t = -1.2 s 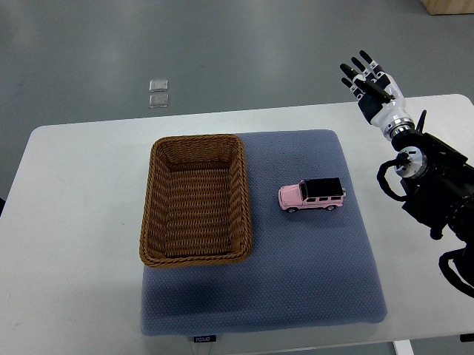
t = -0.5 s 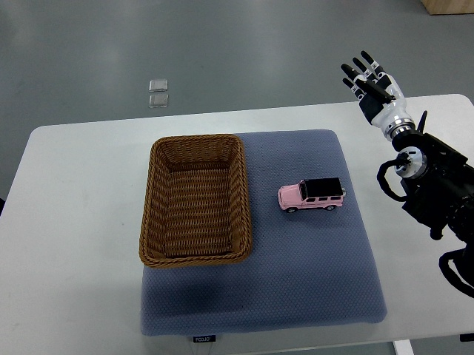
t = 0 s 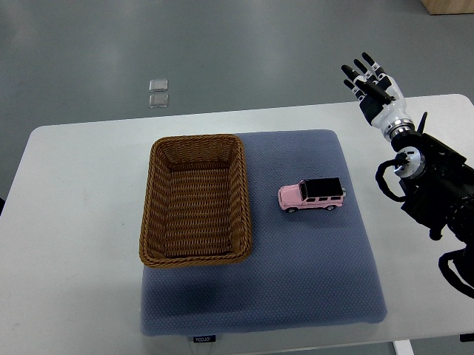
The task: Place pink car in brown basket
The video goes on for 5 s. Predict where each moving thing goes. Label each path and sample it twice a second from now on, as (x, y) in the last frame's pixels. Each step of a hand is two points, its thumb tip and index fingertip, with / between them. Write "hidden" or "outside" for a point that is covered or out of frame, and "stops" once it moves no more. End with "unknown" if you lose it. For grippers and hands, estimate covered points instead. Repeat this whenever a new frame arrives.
pink toy car with black roof: (312, 195) (312, 195) (312, 195) (312, 195) (312, 195) (312, 196) (312, 192) (313, 180) (277, 119) (214, 155) (195, 184)
black and white robot hand: (344, 67)/(364, 54) (323, 62)/(344, 46) (308, 68)/(316, 34) (327, 114)/(310, 66) (344, 180)/(312, 146) (338, 200)/(307, 172) (331, 201)/(304, 175) (331, 189)/(306, 162) (301, 127)/(272, 99) (239, 161)/(208, 132) (219, 187)/(185, 159)

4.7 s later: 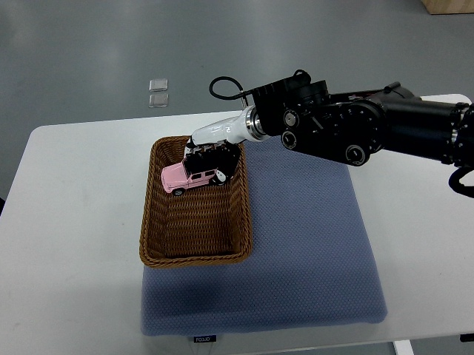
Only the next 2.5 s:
pink toy car with black roof: (194, 176) (196, 190) (198, 204) stops
black and white robot hand: (218, 180)/(187, 153) (219, 191)/(184, 163) (220, 202)/(181, 173) (229, 135)/(199, 92) (294, 55)/(298, 21) (328, 48)/(342, 34)

